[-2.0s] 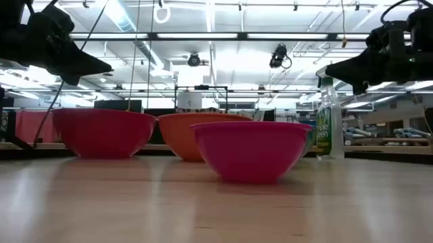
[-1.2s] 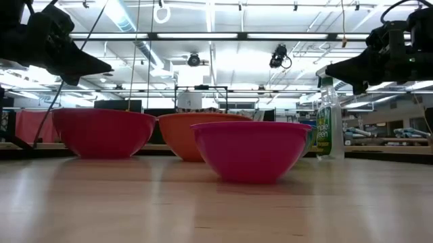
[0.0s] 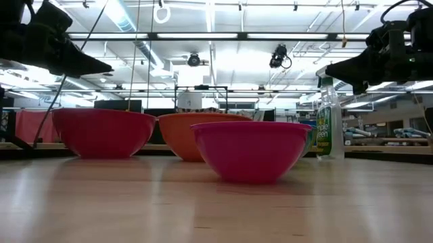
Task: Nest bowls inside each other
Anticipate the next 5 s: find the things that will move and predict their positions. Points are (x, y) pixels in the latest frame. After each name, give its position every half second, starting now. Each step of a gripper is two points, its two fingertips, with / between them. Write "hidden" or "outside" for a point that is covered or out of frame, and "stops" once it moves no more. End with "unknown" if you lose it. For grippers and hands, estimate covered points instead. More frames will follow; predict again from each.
orange bowl: (204, 136) (204, 136) (204, 136) (204, 136) (204, 136) (204, 136) (204, 136) (204, 136) (204, 132) (179, 74) (145, 61)
teal bowl: (275, 144) (275, 144) (275, 144) (275, 144) (275, 144) (275, 144) (275, 144) (275, 144) (320, 144) (330, 144) (330, 144)
robot's left gripper: (111, 69)/(111, 69) (113, 59)/(113, 59) (111, 16)/(111, 15) (108, 15)/(108, 14) (131, 22)/(131, 21) (130, 41)/(135, 36) (128, 51)/(136, 44) (128, 51)/(136, 45) (130, 51)/(136, 44) (128, 30)/(134, 22) (114, 18)/(120, 10)
robot's right gripper: (326, 70)/(325, 73) (327, 49)/(326, 53) (345, 13)/(343, 19) (333, 16)/(332, 22) (256, 35)/(257, 39) (247, 80)/(252, 86) (247, 107)/(264, 116) (238, 130)/(250, 134) (245, 129)/(246, 129) (210, 74)/(211, 74) (175, 75)/(175, 75)

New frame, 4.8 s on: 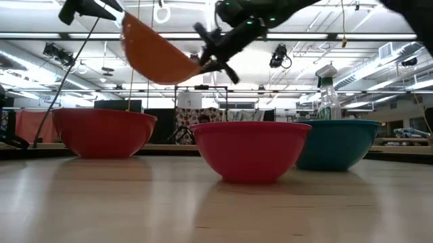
orange bowl: (158, 52) (124, 74) (108, 129) stops
lime green bowl: hidden hidden hidden hidden hidden hidden (238, 102) (166, 66) (128, 74) hidden hidden
robot's left gripper: (116, 20)/(122, 13) (119, 16)/(124, 6) (116, 22)/(121, 12) (120, 42)/(126, 36) (137, 50)/(144, 43) (137, 49)/(144, 43) (128, 33)/(134, 26) (105, 8)/outside (109, 8)/outside (108, 15)/(112, 6) (121, 29)/(127, 22)
robot's right gripper: (191, 73)/(191, 74) (156, 90)/(157, 90) (149, 88)/(159, 98) (219, 77)/(228, 81) (266, 116)/(272, 116) (289, 146)/(291, 143) (237, 95)/(237, 95) (149, 57)/(150, 57) (114, 81)/(117, 81) (149, 48)/(156, 54) (236, 71)/(235, 78)

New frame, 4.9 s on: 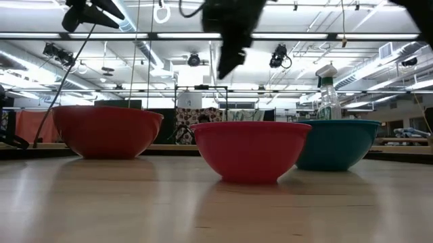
teal bowl: (330, 144) (330, 144) (315, 138) (234, 102) (143, 64) hidden hidden hidden hidden (115, 119) hidden
robot's left gripper: (119, 28)/(124, 20) (126, 31)/(131, 23) (126, 30)/(132, 23) (131, 12)/(135, 4) outside outside outside (126, 38)/(130, 33) (119, 106)/(125, 105) (125, 138)/(131, 137) (120, 111)/(125, 111)
robot's right gripper: (219, 71)/(219, 78) (300, 117)/(296, 121) (320, 150)/(318, 150) (245, 103)/(245, 104) (153, 76)/(154, 77) (135, 103)/(138, 105) (153, 84)/(161, 90) (216, 80)/(220, 89) (247, 51)/(250, 59) (272, 48)/(275, 61) (274, 92)/(278, 104)

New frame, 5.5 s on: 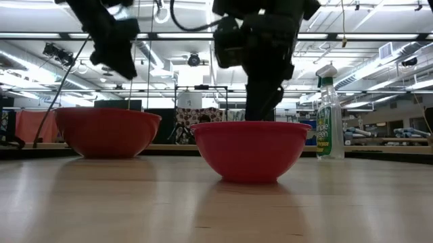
small pink bowl: (251, 151) (209, 124) (168, 96) (126, 69) (116, 84) hidden hidden hidden hidden hidden hidden
robot's left gripper: (130, 80)/(135, 77) (125, 44)/(128, 37) (117, 12)/(119, 3) outside outside outside (106, 40)/(110, 31) (110, 19)/(112, 10) (123, 40)/(125, 33) (108, 42)/(108, 42) (118, 51)/(118, 51)
robot's right gripper: (251, 125)/(253, 133) (254, 149)/(254, 150) (196, 101)/(197, 102) (143, 73)/(144, 74) (133, 88)/(135, 89) (139, 94)/(146, 99) (174, 64)/(180, 69) (204, 49)/(207, 55) (262, 50)/(264, 59) (301, 61)/(303, 68) (314, 72)/(314, 79)

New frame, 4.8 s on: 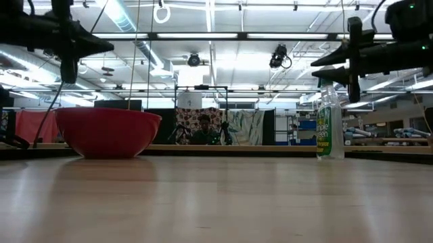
robot's left gripper: (114, 47)/(114, 47) (122, 66)/(122, 66) (122, 74)/(122, 72) (122, 71)/(121, 70) (104, 50)/(103, 49) (108, 44)/(106, 43) (110, 68)/(109, 67) stops
robot's right gripper: (310, 66)/(311, 73) (315, 80)/(316, 85) (315, 81)/(316, 86) (316, 83)/(316, 85) (344, 37)/(337, 42) (323, 25)/(320, 30) (317, 79)/(317, 82) (318, 76)/(318, 79) (328, 46)/(326, 50) (329, 61)/(327, 64) (329, 61)/(327, 64)

